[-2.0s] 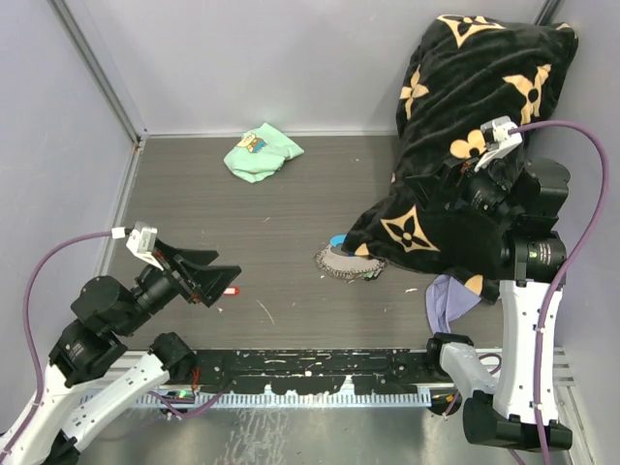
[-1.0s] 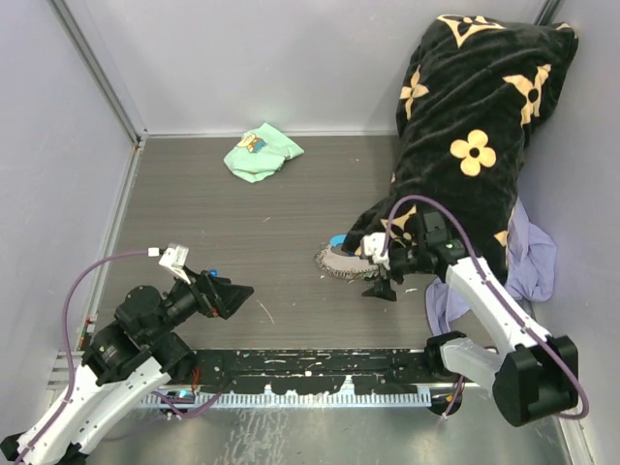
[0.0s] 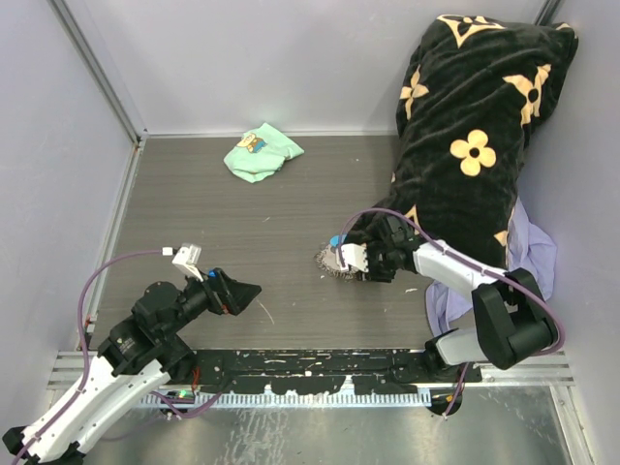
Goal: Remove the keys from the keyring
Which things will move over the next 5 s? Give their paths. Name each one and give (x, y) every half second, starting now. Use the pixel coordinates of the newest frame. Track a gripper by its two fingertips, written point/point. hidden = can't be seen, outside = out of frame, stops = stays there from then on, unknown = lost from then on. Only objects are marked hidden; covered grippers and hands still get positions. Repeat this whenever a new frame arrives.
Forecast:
large metal keyring with blue handle: (349, 259) (349, 258) (349, 261) (337, 274) (317, 280) (317, 280) (317, 280) (317, 280) (320, 278) (316, 273) (301, 272)
robot's left gripper: (237, 281)/(260, 285) (237, 282)/(260, 285) (237, 282)/(260, 286) (239, 282)/(263, 285) (248, 283)/(268, 283) (269, 289)/(281, 287) (285, 283)/(298, 282) (293, 285)/(301, 285) (300, 282)/(301, 282) (301, 267)/(302, 267) (298, 256)/(299, 256)
robot's right gripper: (369, 278)/(368, 267) (364, 276)/(363, 270) (360, 273)/(360, 272) (325, 288)/(325, 288) (319, 272)/(319, 252) (334, 278)/(338, 264) (335, 280)/(338, 269) (335, 280)/(338, 269) (335, 279)/(338, 268) (338, 260)/(344, 250) (331, 256)/(338, 250)

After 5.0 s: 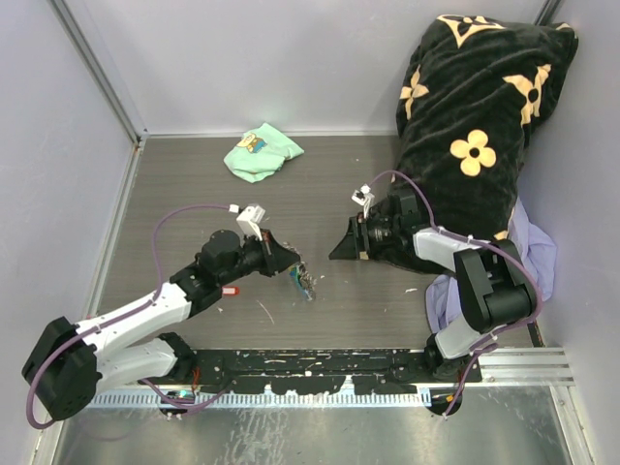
large metal keyring with blue handle: (299, 272) (312, 250) (322, 238) (317, 232) (315, 229) (315, 233) (316, 236) (327, 232) (333, 226) (332, 223) (330, 222)
key with yellow tag: (293, 271) (292, 250) (298, 238) (304, 233) (307, 233) hidden hidden hidden hidden (333, 253) (329, 253)
key with green tag: (295, 275) (305, 255) (305, 238) (308, 237) (308, 239) (305, 245) (304, 251) hidden hidden (338, 252) (334, 253)
robot's left gripper: (297, 255)/(298, 255) (298, 230)/(298, 230) (303, 215)/(304, 216) (306, 211)/(307, 212) (306, 212)/(307, 212) (303, 216)/(304, 217) (284, 222)/(292, 225) (271, 242)/(285, 243) (277, 241)/(295, 242) (276, 229)/(296, 233) (287, 219)/(300, 224)
robot's right gripper: (330, 256)/(337, 250) (323, 244)/(329, 249) (307, 238)/(312, 253) (307, 235)/(310, 248) (308, 238)/(309, 245) (312, 238)/(313, 243) (320, 233)/(323, 235) (339, 221)/(346, 218) (339, 209)/(344, 200) (340, 198)/(344, 188) (338, 199)/(341, 189)

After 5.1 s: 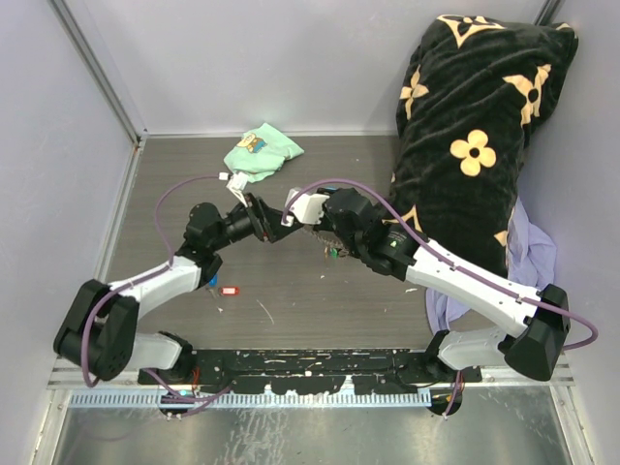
large metal keyring with blue handle: (329, 222) (328, 222) (328, 223) (326, 228) (320, 230) (315, 233) (318, 234) (319, 236) (320, 238) stops
key with yellow tag: (327, 253) (324, 258) (324, 261) (321, 261) (314, 264) (310, 269) (313, 274) (315, 275) (318, 275) (321, 271) (323, 271)
key with green tag: (333, 254) (332, 258) (331, 262) (329, 260) (322, 264) (318, 269) (321, 274) (323, 275) (326, 275) (330, 271) (331, 271)
robot's left gripper: (292, 216)/(302, 221) (309, 215)/(312, 215) (317, 218)/(318, 219) (313, 222)/(313, 222) (298, 230)/(299, 232) (296, 230)/(296, 232) (300, 232)/(300, 234) (301, 233)/(301, 234) (290, 224)/(294, 236) (260, 250)/(270, 263) (287, 276)/(299, 293)
robot's right gripper: (337, 199)/(341, 189) (334, 202)/(338, 192) (334, 203)/(338, 193) (331, 208)/(346, 178) (340, 220)/(355, 188) (336, 239)/(338, 216) (329, 242)/(329, 223) (327, 235)/(327, 229) (329, 234)/(329, 233) (335, 230)/(335, 230) (336, 230)/(336, 229)

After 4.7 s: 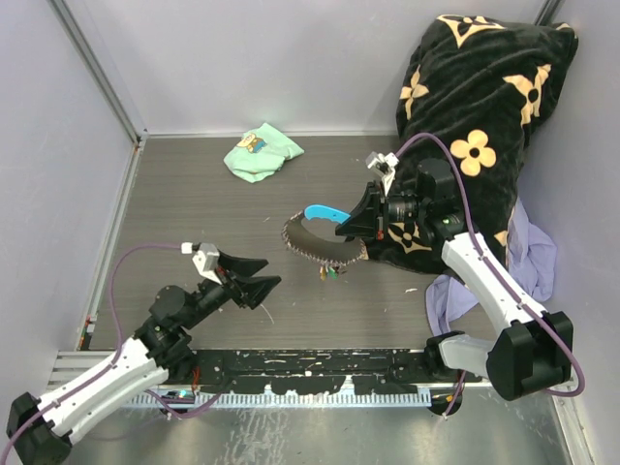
key with yellow tag: (323, 272) (323, 269) (322, 269) (322, 272) (323, 274) (322, 275) (322, 276) (322, 276) (320, 277) (318, 280) (317, 284)
robot's left gripper: (268, 262)/(280, 275) (296, 277)/(309, 295) (312, 271)/(323, 284) (314, 268)/(324, 277) (315, 263)/(325, 271) (314, 262)/(324, 269) (317, 264)/(323, 268) (321, 266)/(322, 267) (320, 272)/(321, 273) (321, 280)/(322, 281) (317, 282)/(318, 283)

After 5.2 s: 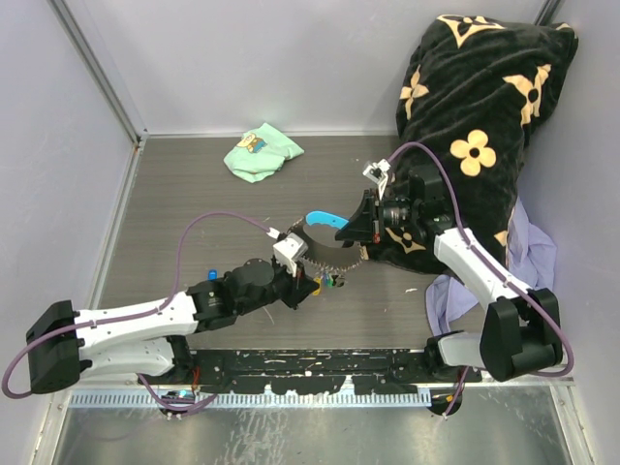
large metal keyring with blue handle: (324, 243) (322, 245) (321, 250) (317, 265) (312, 276) (310, 271) (313, 271) (315, 271) (314, 263) (312, 254) (312, 258)
key with yellow tag: (317, 286) (318, 287) (318, 284) (317, 279) (317, 273) (319, 268) (319, 257) (320, 247) (319, 244) (319, 242) hidden
key with green tag: (329, 281) (327, 285) (327, 286) (324, 284) (322, 270) (322, 266) (321, 260) (320, 255) hidden hidden hidden
robot's left gripper: (317, 283)/(318, 284) (318, 282)/(319, 283) (317, 280)/(318, 280) (314, 275)/(315, 275) (315, 271)/(316, 271) (316, 264)/(316, 264) (317, 254)/(317, 253) (316, 243)/(315, 242) (316, 242)/(316, 241) (316, 242)/(316, 240) (318, 241)/(317, 235)
robot's right gripper: (336, 235)/(336, 235) (332, 239)/(332, 238) (331, 239)/(331, 238) (330, 244)/(334, 234) (334, 238)/(344, 223) (342, 251)/(345, 220) (348, 258)/(338, 225) (336, 250)/(329, 228) (326, 250)/(321, 238) (322, 243)/(321, 240) (324, 239)/(323, 237)

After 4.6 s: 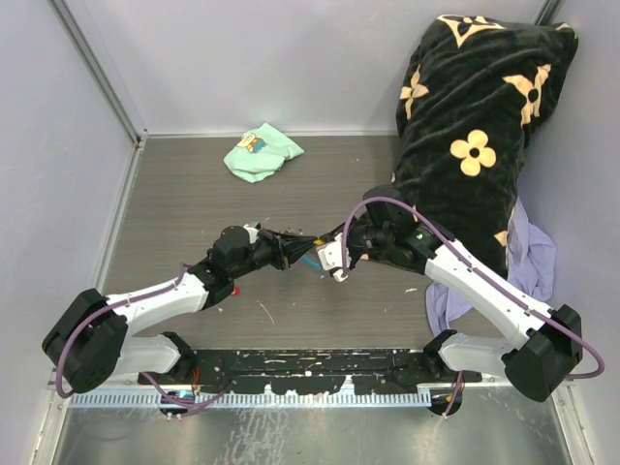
large metal keyring with blue handle: (312, 252) (312, 259) (315, 266) (318, 276) (320, 283) (322, 287) (326, 291) (325, 293) (321, 293) stops
key with yellow tag: (319, 241) hidden hidden (329, 259) (329, 260) (329, 263) (329, 264) (329, 264) (330, 266) (328, 266) (325, 263)
robot's left gripper: (316, 241)/(316, 239) (318, 242)/(316, 234) (302, 257)/(300, 250) (266, 247)/(275, 255) (292, 257)/(303, 284) (306, 253)/(314, 280) (322, 259)/(326, 277) (326, 263)/(328, 270) (328, 269)/(328, 271) stops
robot's right gripper: (322, 242)/(321, 239) (324, 240)/(323, 238) (327, 245)/(326, 243) (332, 258)/(332, 256) (332, 264)/(332, 262) (332, 267)/(332, 265) (332, 267)/(332, 265) (331, 268)/(331, 266) (331, 270)/(331, 268) (331, 278)/(328, 260) (330, 279)/(324, 257)

